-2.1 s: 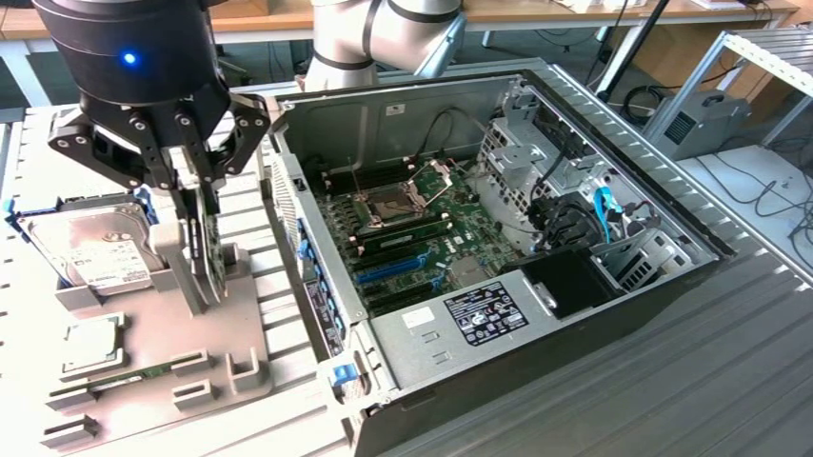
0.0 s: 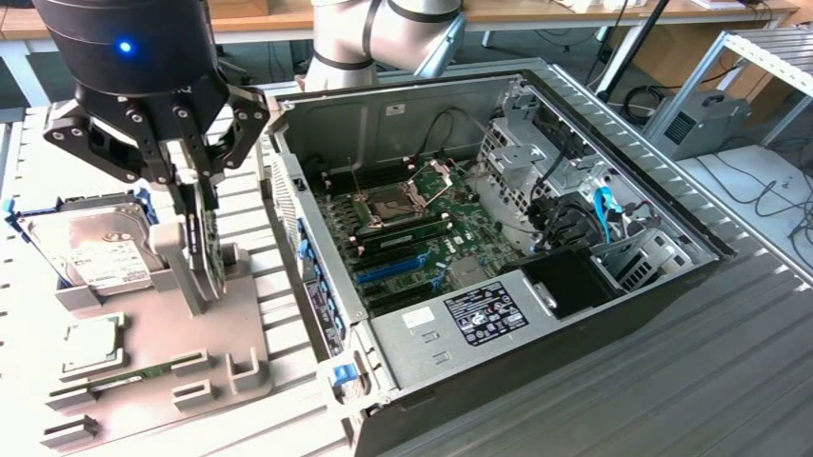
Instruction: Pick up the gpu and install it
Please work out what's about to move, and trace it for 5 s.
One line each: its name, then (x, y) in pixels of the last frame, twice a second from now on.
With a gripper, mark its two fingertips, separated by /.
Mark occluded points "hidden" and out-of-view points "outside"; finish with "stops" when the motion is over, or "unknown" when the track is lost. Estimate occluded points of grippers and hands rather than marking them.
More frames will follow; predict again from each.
graphics card: (201, 230) (200, 229) (200, 228) (199, 226) (199, 225) (199, 224) (198, 224) (201, 218) (205, 210) (209, 203) (213, 196)
gripper: (210, 203)/(188, 207) (209, 202)/(188, 205) (209, 200)/(187, 204) (209, 199)/(187, 203) (208, 198)/(186, 202) (208, 197)/(186, 201) (208, 196)/(186, 200) (204, 185)/(182, 188) (201, 173)/(178, 177) (219, 168)/(196, 171) (225, 167)/(202, 170)

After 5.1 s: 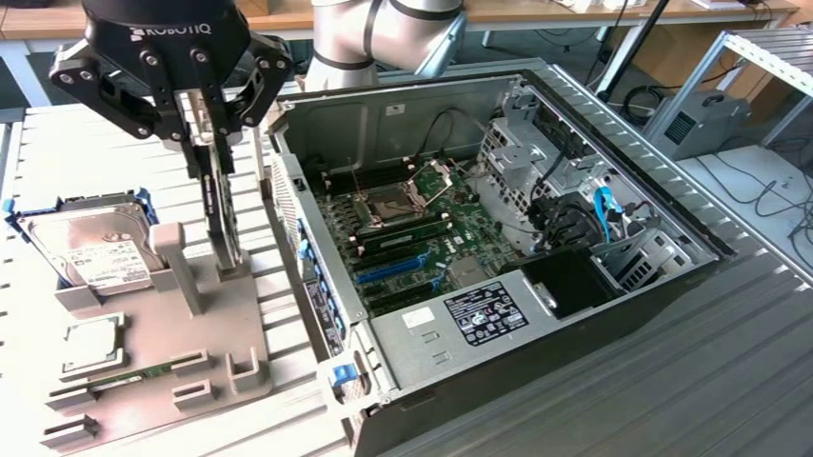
graphics card: (215, 196) (220, 194) (226, 193) (234, 192) (239, 191) (243, 190) (249, 189) (254, 188) (259, 187) (264, 186) (269, 186)
gripper: (226, 167)/(203, 170) (231, 166)/(208, 169) (235, 165)/(213, 169) (243, 164)/(221, 168) (248, 163)/(225, 167) (254, 162)/(232, 166) (258, 162)/(237, 165) (263, 161)/(241, 164) (268, 160)/(247, 164) (273, 160)/(251, 163) (277, 159)/(256, 162)

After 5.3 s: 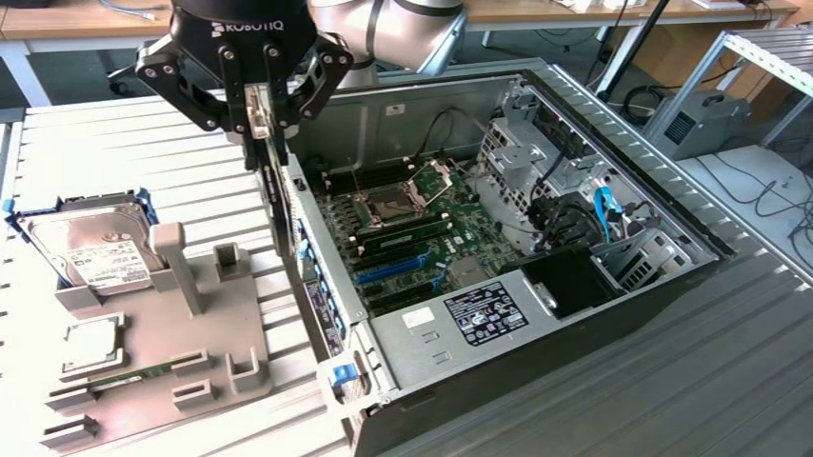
graphics card: (272, 185) (276, 185) (280, 184) (285, 183) (289, 183) (294, 182) (299, 181) (303, 180) (308, 180) (313, 179) (317, 178)
gripper: (279, 158)/(258, 162) (283, 158)/(262, 161) (287, 157)/(266, 160) (292, 156)/(271, 160) (296, 156)/(275, 159) (300, 155)/(280, 158) (305, 155)/(284, 158) (309, 154)/(289, 157) (315, 153)/(295, 156) (319, 152)/(299, 156) (323, 152)/(303, 155)

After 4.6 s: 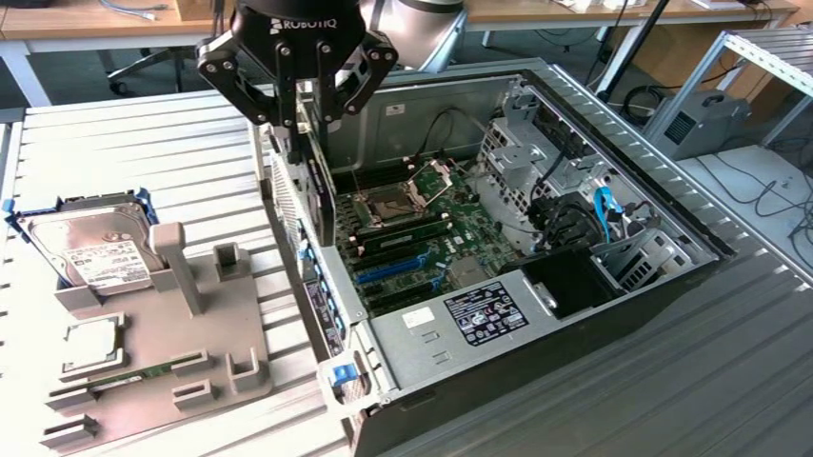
graphics card: (314, 179) (317, 178) (322, 177) (327, 176) (331, 176) (335, 176) (339, 175) (346, 174) (352, 174) (358, 173) (364, 172)
gripper: (319, 152)/(299, 155) (323, 152)/(304, 155) (327, 151)/(308, 154) (331, 151)/(311, 154) (335, 150)/(315, 153) (339, 149)/(319, 152) (343, 149)/(324, 152) (350, 148)/(331, 151) (356, 147)/(337, 150) (362, 146)/(343, 149) (368, 145)/(350, 148)

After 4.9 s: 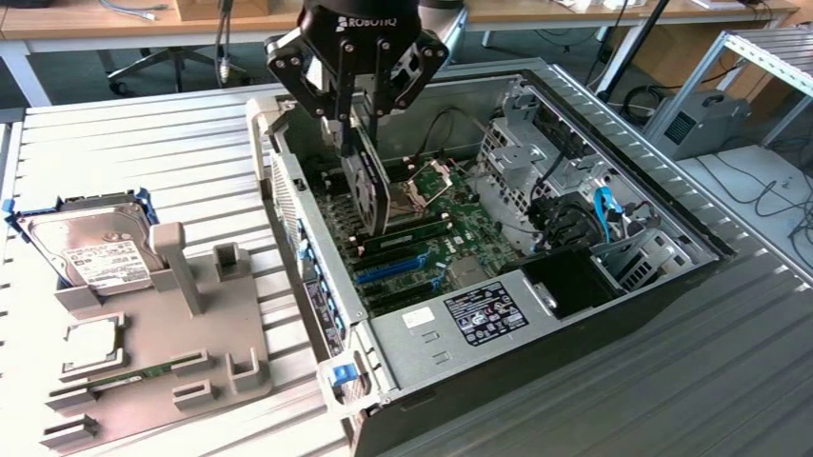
graphics card: (363, 173) (369, 172) (375, 171) (380, 169) (386, 169) (392, 169) (393, 171) (391, 174) (390, 177) (390, 180) (389, 183)
gripper: (367, 145)/(349, 148) (373, 144)/(355, 147) (380, 143)/(362, 146) (385, 143)/(367, 146) (390, 142)/(372, 145) (395, 142)/(378, 144) (395, 144)/(378, 147) (394, 148)/(377, 151) (393, 151)/(376, 154) stops

